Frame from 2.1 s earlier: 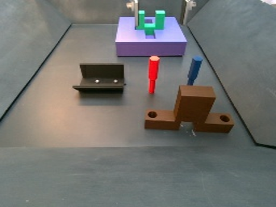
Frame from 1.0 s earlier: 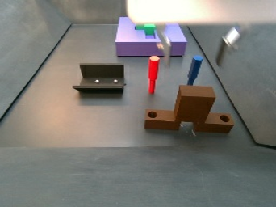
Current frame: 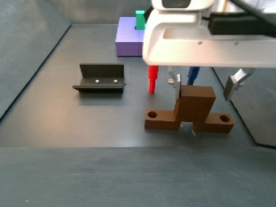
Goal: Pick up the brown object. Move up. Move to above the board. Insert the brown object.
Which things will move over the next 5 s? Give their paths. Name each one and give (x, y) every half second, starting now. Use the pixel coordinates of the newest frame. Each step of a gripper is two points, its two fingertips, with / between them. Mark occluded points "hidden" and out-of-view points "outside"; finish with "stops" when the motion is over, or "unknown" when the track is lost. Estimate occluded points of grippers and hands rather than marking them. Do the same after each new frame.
brown T-shaped block with two holes: (191, 111) (191, 111) (191, 111) (194, 111) (194, 110) (193, 110) (194, 106) (204, 79) (229, 21) (201, 2) hidden
gripper: (177, 95)/(223, 97) (172, 100)/(217, 102) (172, 104)/(216, 106) (184, 105)/(203, 106) (183, 104)/(202, 105) (181, 104)/(201, 105) (183, 104)/(203, 105) (188, 76)/(212, 77) outside outside outside

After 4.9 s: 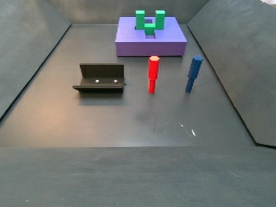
brown T-shaped block with two holes: hidden hidden hidden hidden hidden (162, 2) (155, 3) (150, 5) (147, 7) (148, 7) (149, 5)

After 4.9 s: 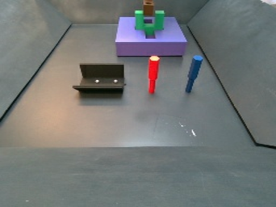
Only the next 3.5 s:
brown T-shaped block with two holes: (148, 4) (150, 7) (150, 9) (150, 12) (150, 14) (150, 16) (151, 18) (151, 20)
gripper: outside outside outside outside/(148, 0) (149, 1)/(149, 4) (149, 6)/(150, 9) (149, 7)/(150, 11) (148, 11)/(149, 15)

